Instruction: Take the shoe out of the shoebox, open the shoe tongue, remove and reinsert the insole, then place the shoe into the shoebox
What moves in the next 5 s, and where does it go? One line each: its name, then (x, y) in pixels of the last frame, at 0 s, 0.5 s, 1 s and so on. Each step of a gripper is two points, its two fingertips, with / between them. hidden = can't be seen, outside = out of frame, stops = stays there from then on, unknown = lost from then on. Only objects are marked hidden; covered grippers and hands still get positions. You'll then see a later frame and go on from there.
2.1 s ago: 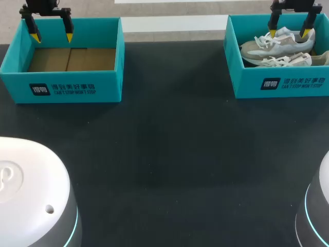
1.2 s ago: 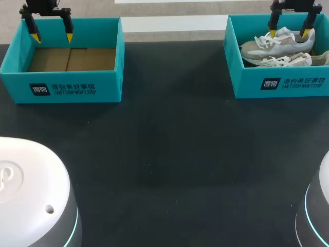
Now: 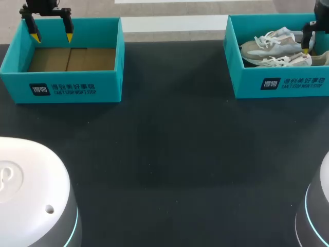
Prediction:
white sneaker: (289, 70) (289, 70) (289, 70) (289, 70) (289, 70) (289, 70) (291, 64) (293, 49) (295, 30) (292, 31) (253, 50)
robot's right gripper: (306, 56)/outside (305, 55)/outside (307, 48)/outside (318, 54)/outside (321, 61)/outside (322, 65)/outside (326, 69)/outside outside outside outside (299, 47)/(303, 47)

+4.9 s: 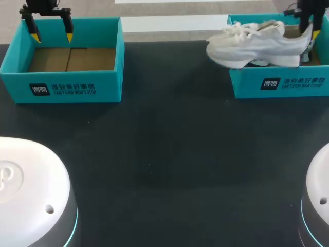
white sneaker: (259, 46) (230, 69) (231, 72) (212, 88) (197, 112) (182, 136) (170, 155) stops
robot's right gripper: (306, 42)/(309, 41) (282, 65)/(286, 64) (283, 67)/(287, 67) (266, 81)/(269, 81) (230, 110)/(233, 110) (219, 138)/(222, 138) (218, 150)/(221, 150) (200, 143)/(223, 138) (201, 137)/(226, 123) (194, 143)/(215, 124) (195, 150)/(203, 123)

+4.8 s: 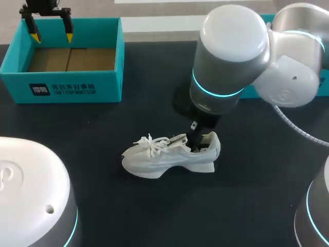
robot's left gripper: (42, 43)/(69, 42) (42, 43)/(69, 42) (42, 43)/(69, 42) (42, 43)/(69, 42) (42, 43)/(69, 42) (42, 43)/(69, 42) (42, 43)/(69, 42) (42, 43)/(69, 42) (47, 52)/(74, 49) (70, 77)/(99, 73) (100, 106)/(131, 105)
robot's right gripper: (193, 148)/(207, 123) (199, 152)/(199, 124) (213, 155)/(211, 129) (225, 157)/(223, 133) (212, 162)/(211, 138) (201, 166)/(201, 142) (197, 167)/(197, 147) stops

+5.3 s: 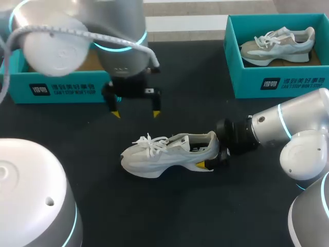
robot's left gripper: (122, 116)/(153, 115) (146, 134)/(176, 130) (166, 139)/(195, 137) (168, 144)/(195, 145) (160, 144)/(186, 147) (160, 142)/(168, 143) (144, 138)/(146, 138) (127, 146)/(128, 146) (118, 151)/(131, 152) (111, 132)/(139, 139) (119, 104)/(143, 118)

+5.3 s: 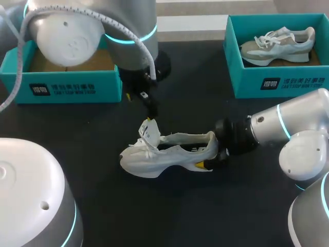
robot's left gripper: (133, 101)/(151, 120) (162, 122)/(164, 128) (165, 126)/(165, 127) (168, 135)/(168, 136) (180, 143)/(180, 144) (184, 154)/(184, 154) (184, 156)/(182, 163) (184, 153)/(182, 162) (184, 154)/(181, 164) (182, 154)/(182, 155) (179, 153)/(179, 153)

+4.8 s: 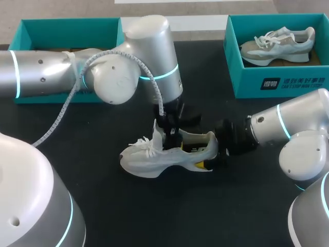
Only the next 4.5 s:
robot's left gripper: (179, 153)/(179, 153) (182, 153)/(181, 157) (187, 155)/(183, 166) (188, 152)/(182, 168) (185, 152)/(182, 163) (182, 156)/(182, 157) (176, 157)/(176, 157) (173, 147)/(173, 147) (186, 154)/(185, 156) (190, 154)/(187, 162)

